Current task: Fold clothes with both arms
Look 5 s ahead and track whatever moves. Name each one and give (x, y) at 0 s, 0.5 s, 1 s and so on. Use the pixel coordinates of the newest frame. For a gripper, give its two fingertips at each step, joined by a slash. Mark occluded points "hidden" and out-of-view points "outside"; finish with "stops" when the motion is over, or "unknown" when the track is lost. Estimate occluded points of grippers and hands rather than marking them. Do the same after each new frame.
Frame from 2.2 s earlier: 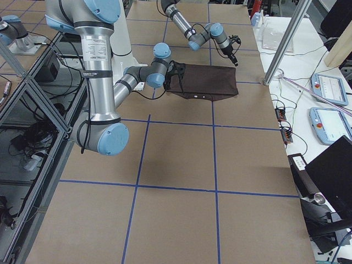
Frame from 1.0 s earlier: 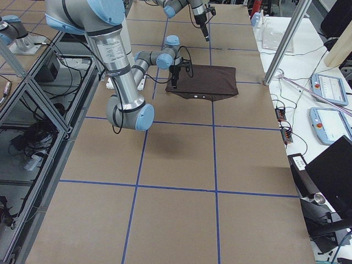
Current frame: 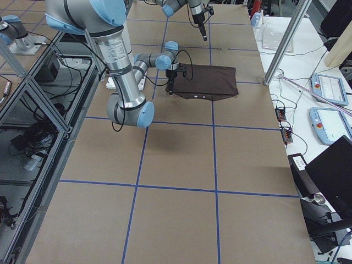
robot's right gripper: (172, 87)/(171, 94) (171, 90)/(171, 96) (172, 93)/(172, 100) (174, 88)/(175, 95) (177, 83)/(179, 91) (176, 86)/(177, 93) (175, 87)/(176, 94) stops

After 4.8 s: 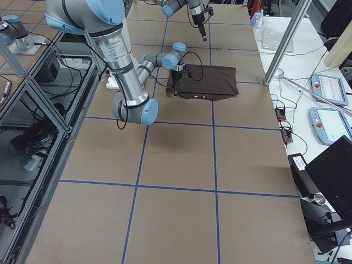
robot's left gripper: (203, 37)/(205, 41) (203, 37)/(205, 41) (203, 37)/(205, 41) (203, 37)/(205, 41) (203, 37)/(205, 41) (195, 41)/(198, 45) (177, 54)/(181, 58) (169, 60)/(174, 64) (169, 62)/(174, 66) (171, 64)/(173, 66) (172, 64)/(172, 65)
robot's right gripper: (174, 89)/(175, 96) (173, 89)/(174, 96) (174, 90)/(175, 97) (175, 93)/(176, 100) (179, 97)/(179, 104) (182, 82)/(183, 91) (182, 72)/(182, 82) stops

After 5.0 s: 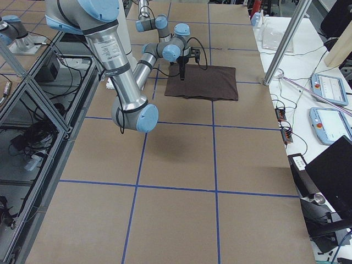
robot's right gripper: (182, 70)/(182, 80) (179, 70)/(176, 80) (175, 75)/(167, 82) (173, 82)/(164, 88) (172, 85)/(163, 91) (172, 86)/(163, 92) (172, 86)/(163, 92) (172, 87)/(165, 91) (172, 87)/(167, 90) (171, 87)/(170, 87) (172, 83)/(171, 84)

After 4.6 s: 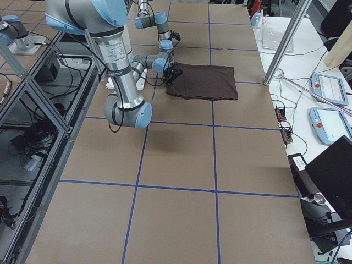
dark brown shirt: (201, 81) (196, 80) (190, 78) (187, 77) (190, 76) (196, 76) (201, 76) (207, 77) (212, 79) stops
robot's left gripper: (171, 63)/(172, 63) (171, 60)/(171, 60) (160, 59)/(160, 59) (155, 54)/(155, 54) (168, 50)/(168, 50) (191, 49)/(191, 50) (198, 53)/(199, 53) (211, 53)/(211, 53) (227, 43)/(231, 46) (225, 38)/(230, 43) (221, 19)/(222, 24)
robot's right gripper: (171, 86)/(170, 86) (172, 83)/(171, 84) (163, 80)/(162, 81) (160, 78)/(159, 78) (174, 73)/(174, 73) (194, 72)/(193, 73) (203, 73)/(203, 73) (215, 75)/(214, 75) (234, 79)/(230, 83) (243, 80)/(239, 89) (246, 112)/(247, 125)

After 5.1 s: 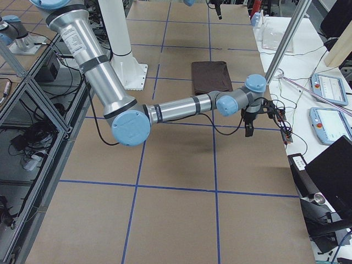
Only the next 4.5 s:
robot's left gripper: (219, 14)/(220, 20) outside outside outside outside outside stops
robot's right gripper: (245, 122)/(247, 136) (225, 159)/(228, 177) (201, 164)/(202, 183) (196, 154)/(195, 173) (191, 158)/(190, 177) (188, 165)/(188, 184) (188, 167)/(187, 187) stops

